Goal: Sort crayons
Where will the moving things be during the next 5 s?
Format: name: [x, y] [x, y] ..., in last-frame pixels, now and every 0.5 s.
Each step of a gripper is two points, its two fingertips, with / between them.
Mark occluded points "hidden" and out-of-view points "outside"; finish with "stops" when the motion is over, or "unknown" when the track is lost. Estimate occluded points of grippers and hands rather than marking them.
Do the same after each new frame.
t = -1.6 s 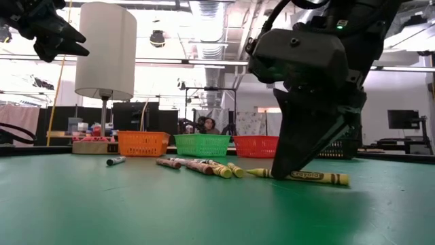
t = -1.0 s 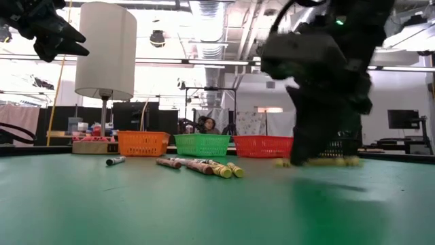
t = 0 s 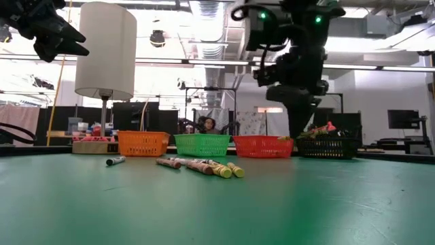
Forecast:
yellow crayon: [301, 135] [314, 133] [322, 131] hidden hidden hidden hidden hidden hidden hidden hidden
robot's right gripper: [296, 136]/[296, 136] [325, 117]/[325, 117] [319, 124]/[319, 124] [324, 148]/[325, 147] [322, 146]/[325, 145] [293, 105]/[296, 106] [262, 100]/[265, 103] [243, 134]/[248, 138] [225, 132]/[232, 136] [233, 141]/[240, 145] [233, 148]/[240, 151]

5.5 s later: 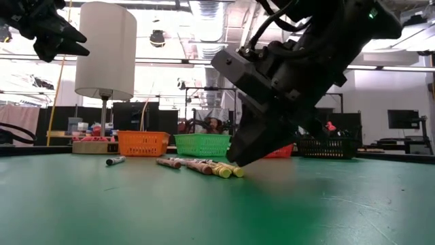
yellow crayon: [231, 169] [230, 169] [230, 169] [241, 169] [253, 170] [273, 171] [292, 172] [296, 142] [298, 109] [315, 109] [321, 128]
yellow crayon: [214, 169] [214, 169] [214, 169] [208, 169] [204, 169] stops
brown crayon: [198, 167] [198, 167] [198, 167] [193, 167] [188, 167] stops
robot's right gripper: [230, 158]/[238, 161] [223, 148]/[230, 151] [225, 153]/[232, 156] [232, 166]/[239, 168] [271, 187]/[276, 186] [296, 175]/[299, 174] [307, 177]/[307, 177] [297, 157]/[297, 157] [298, 108]/[298, 108] [314, 110]/[314, 110] [325, 126]/[325, 126]

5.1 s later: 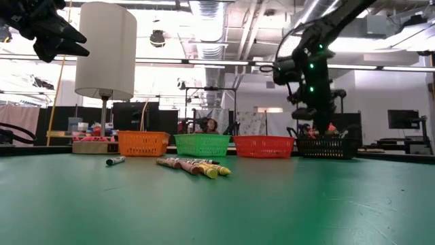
brown crayon: [188, 167] [188, 167] [188, 167] [188, 167] [188, 167] [188, 167] [188, 167] [188, 167] [186, 167] [175, 167] [175, 167]
brown crayon: [169, 163] [169, 163] [169, 163] [169, 163] [169, 163] [169, 163] [169, 163] [169, 163] [167, 163] [158, 163] [158, 163]
robot's right gripper: [325, 132]/[325, 132] [329, 147]/[330, 147] [323, 145]/[326, 144] [279, 103]/[282, 103] [230, 109]/[235, 112] [199, 132]/[206, 133] [214, 134]/[221, 135] [220, 140]/[228, 142] [210, 140]/[218, 141] [209, 167]/[218, 167] [222, 195]/[229, 194]

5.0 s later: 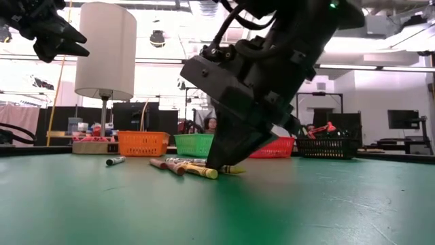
yellow crayon: [218, 167] [222, 167] [231, 156] [255, 139] [299, 113] [322, 109] [327, 121] hidden hidden hidden hidden
robot's right gripper: [222, 195]/[229, 194] [230, 182]/[235, 181] [239, 174]/[240, 174] [254, 124]/[255, 124] [303, 103]/[303, 103] [326, 108]/[326, 107] [329, 124]/[329, 123] [330, 129]/[330, 129] [332, 142]/[333, 142] [330, 146]/[332, 146] [326, 145]/[330, 144]

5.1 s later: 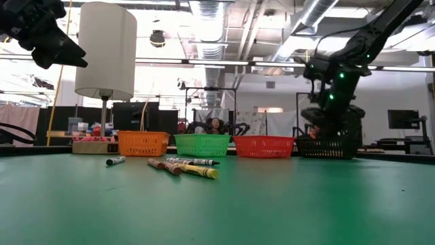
robot's right gripper: [321, 140]/[325, 140] [275, 104]/[278, 105] [239, 59]/[242, 64] [220, 58]/[223, 64] [220, 44]/[223, 53] [226, 36]/[229, 46] [198, 53]/[204, 60] [212, 89]/[218, 94] [205, 119]/[211, 121] [196, 151]/[204, 151] [195, 156]/[204, 157]

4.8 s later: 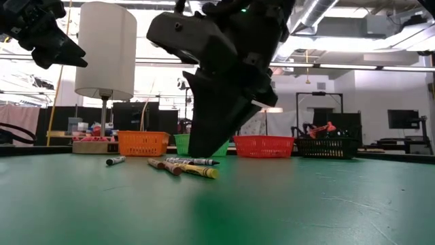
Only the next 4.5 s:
yellow crayon: [196, 170] [199, 170] [205, 161] [220, 137] [234, 113] [264, 101] [317, 106] [324, 110] [330, 122] [334, 134]
brown crayon: [172, 167] [172, 167] [157, 168] [120, 170] [83, 171] [63, 172] [69, 172] stops
brown crayon: [156, 163] [156, 163] [150, 163] [136, 163] [122, 162] [114, 162] stops
robot's right gripper: [195, 153]/[203, 153] [198, 171]/[210, 169] [212, 178]/[223, 176] [221, 171]/[222, 171] [238, 120]/[238, 120] [266, 91]/[266, 91] [318, 103]/[318, 103] [328, 114]/[328, 114] [331, 122]/[331, 122] [331, 134]/[333, 134]

